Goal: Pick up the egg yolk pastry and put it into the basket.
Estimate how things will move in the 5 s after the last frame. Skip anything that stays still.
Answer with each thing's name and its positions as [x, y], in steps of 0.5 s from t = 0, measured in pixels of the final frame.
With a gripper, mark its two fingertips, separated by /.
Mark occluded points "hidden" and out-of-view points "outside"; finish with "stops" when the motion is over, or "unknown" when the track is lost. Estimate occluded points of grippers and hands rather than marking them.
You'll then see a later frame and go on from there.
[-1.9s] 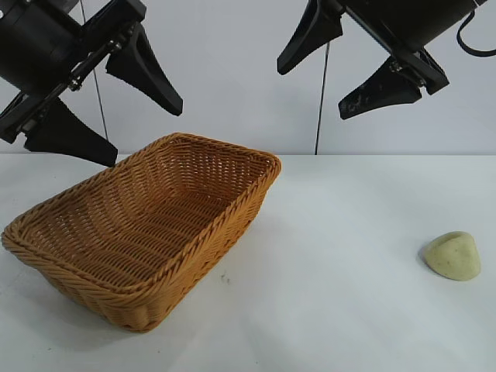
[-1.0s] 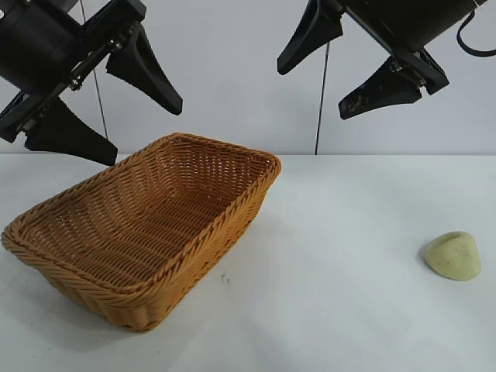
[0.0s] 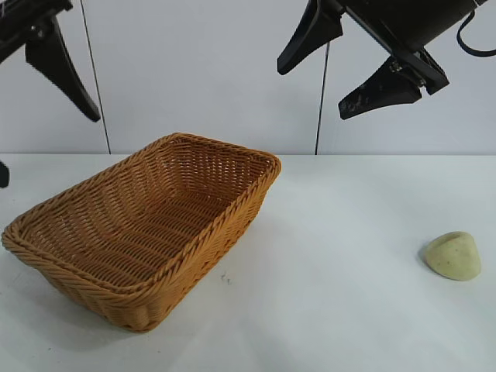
brown wicker basket: [144, 228] [144, 228] [144, 228] [144, 228] [146, 228] [163, 231] [188, 227] [208, 207] [214, 208] [215, 234] [215, 241]
robot's left gripper: [19, 169]/[79, 131] outside/[35, 187] outside/[41, 180] [21, 288]/[75, 248] [41, 322]/[90, 283] [64, 304]/[74, 296] [75, 279]/[82, 274] [88, 228]/[95, 224] [109, 217]/[115, 215] [113, 238]/[119, 237] [113, 251]/[122, 249]

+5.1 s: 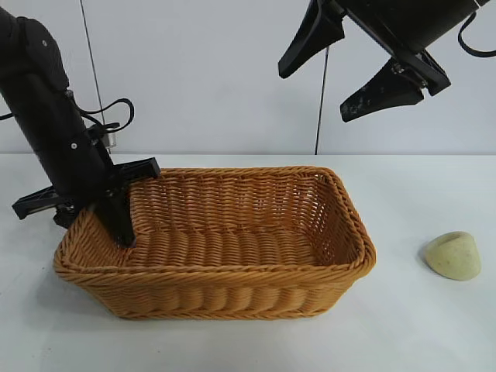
brown wicker basket: [215, 242] [208, 233] [212, 223] [217, 217] [215, 222] stops
robot's left gripper: [109, 255]/[126, 250] [95, 256]/[144, 242] [111, 204]/[157, 191] [114, 183]/[159, 171] [84, 179]/[130, 171] [3, 115]/[55, 114] outside outside outside stops
robot's right gripper: [292, 89]/[331, 118] [292, 89]/[331, 119] [292, 89]/[331, 119] [292, 89]/[331, 119] [291, 90]/[331, 120] [291, 90]/[331, 120] [291, 90]/[331, 120] [291, 90]/[331, 120] [291, 90]/[331, 120] [294, 94]/[334, 122] [377, 105]/[426, 115]

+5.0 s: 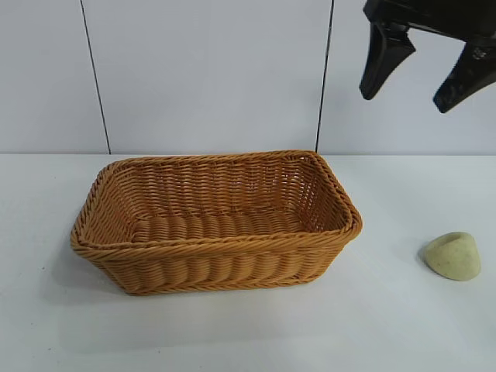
pale yellow egg yolk pastry: [453, 256] [453, 255] [454, 255] [455, 254] [458, 159] [368, 127] [246, 131] [212, 201] [205, 219] stops
robot's right gripper: [377, 105]/[426, 115] [442, 145]/[493, 153] [435, 244]/[484, 250] [450, 272]/[466, 274] [456, 172]/[463, 173] [395, 124]/[402, 124] [231, 148]/[238, 148] [202, 230]/[209, 229] [183, 206]/[229, 200] [230, 126]/[274, 124] [369, 110]/[413, 112]

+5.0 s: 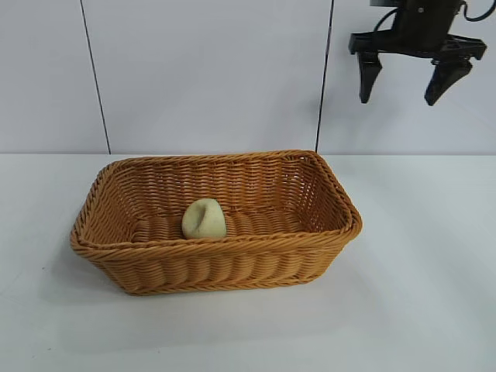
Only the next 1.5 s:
robot's right gripper: [377, 110]/[420, 112] [420, 131]/[467, 134] outside outside

